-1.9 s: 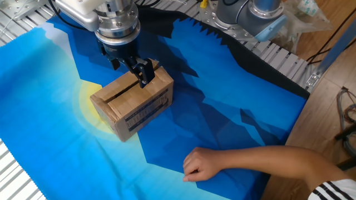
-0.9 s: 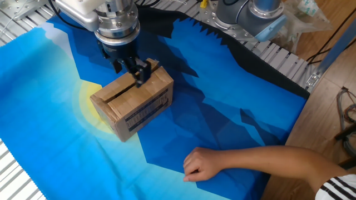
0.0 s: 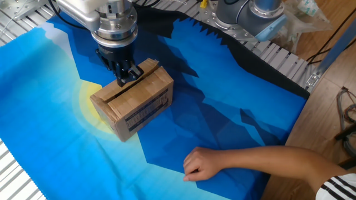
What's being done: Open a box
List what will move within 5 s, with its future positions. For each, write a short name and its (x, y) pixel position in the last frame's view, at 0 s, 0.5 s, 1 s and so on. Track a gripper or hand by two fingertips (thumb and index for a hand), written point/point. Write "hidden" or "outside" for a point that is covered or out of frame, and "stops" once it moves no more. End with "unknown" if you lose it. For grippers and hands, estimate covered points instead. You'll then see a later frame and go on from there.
brown cardboard box: (132, 100) (132, 100) (132, 100) (132, 100) (132, 100) (132, 100) (131, 97) (130, 96) (129, 94) stops
human hand: (184, 179)/(186, 173) (184, 179)/(186, 172) (184, 178)/(186, 172) (184, 178)/(186, 172) (184, 178)/(186, 172) (184, 178)/(186, 171) (184, 178)/(186, 171) (184, 177)/(186, 171) (183, 131)/(182, 124) (183, 114)/(180, 107) (191, 141)/(191, 136)
gripper: (124, 83)/(123, 82) (129, 86)/(129, 86) (134, 89)/(134, 89) (135, 94)/(135, 93) (134, 92)/(134, 92) (135, 88)/(135, 88) (130, 81)/(130, 80) (126, 74)/(126, 74) (122, 68)/(122, 68) (116, 65)/(115, 64) (117, 66)/(117, 66)

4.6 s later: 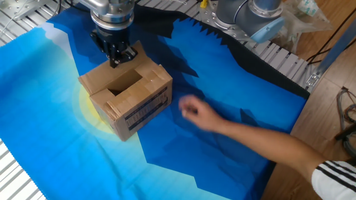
human hand: (183, 114)/(180, 107) (193, 148)/(194, 143) stops
gripper: (116, 65)/(115, 64) (117, 66)/(116, 66) (112, 59)/(111, 59) (112, 62)/(112, 62) (114, 66)/(114, 66) (115, 68)/(114, 68) (121, 63)/(121, 63) (132, 55)/(131, 55) (133, 64)/(133, 64) (132, 64)/(132, 64) (131, 68)/(130, 68)

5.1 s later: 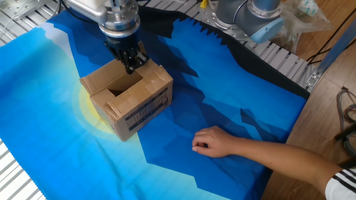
gripper: (132, 71)/(132, 71) (136, 77)/(136, 77) (143, 82)/(142, 82) (149, 82)/(148, 82) (154, 85)/(153, 85) (154, 99)/(154, 99) (150, 113)/(150, 112) (149, 117)/(149, 117) (151, 111)/(151, 111) (144, 95)/(144, 95) (140, 88)/(139, 88)

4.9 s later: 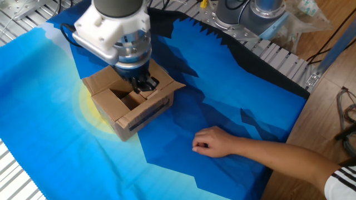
brown cardboard box: (131, 94) (131, 94) (131, 94) (134, 93) (136, 92) stops
human hand: (193, 149)/(194, 144) (193, 149)/(194, 144) (193, 149)/(194, 144) (193, 149)/(194, 144) (194, 144)/(194, 139) (188, 129)/(187, 123) (177, 108)/(175, 104) (175, 103)/(173, 100) stops
gripper: (140, 88)/(139, 88) (142, 90)/(142, 89) (151, 90)/(150, 90) (155, 89)/(155, 89) (158, 82)/(158, 82) (160, 73)/(160, 73) (165, 62)/(165, 62) (171, 66)/(171, 65) (173, 66)/(173, 66) (176, 62)/(175, 62) (178, 64)/(178, 64)

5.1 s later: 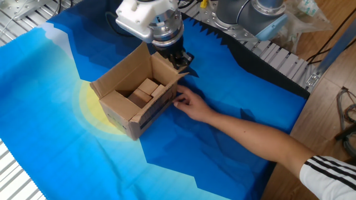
human hand: (175, 103)/(173, 101) (174, 104)/(172, 101) (174, 104)/(172, 101) (174, 104)/(172, 101) (175, 104)/(172, 101) (174, 99)/(175, 88) (174, 93)/(177, 76) (170, 95)/(171, 78) stops
gripper: (179, 65)/(178, 65) (173, 65)/(173, 65) (163, 74)/(162, 74) (150, 88)/(150, 88) (141, 99)/(140, 99) (134, 104)/(134, 104) (131, 104)/(130, 103) (126, 99)/(125, 99) (115, 98)/(115, 98) (115, 97)/(115, 96) (112, 99)/(112, 99)

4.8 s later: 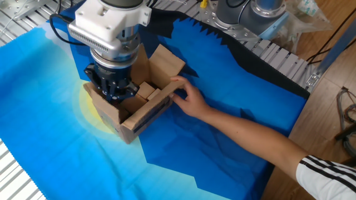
human hand: (170, 95)/(171, 78) (170, 95)/(171, 78) (170, 95)/(171, 78) (170, 95)/(171, 78) (170, 95)/(171, 78) (170, 95)/(171, 78) (170, 94)/(172, 78) (170, 94)/(172, 78) (171, 97)/(174, 77) (171, 100)/(175, 81) (169, 105)/(174, 97)
gripper: (113, 98)/(112, 98) (112, 103)/(112, 102) (106, 116)/(106, 116) (98, 129)/(98, 129) (97, 139)/(97, 139) (101, 138)/(101, 138) (96, 132)/(95, 132) (85, 122)/(84, 122) (84, 108)/(83, 108) (106, 93)/(105, 93) (125, 88)/(124, 88)

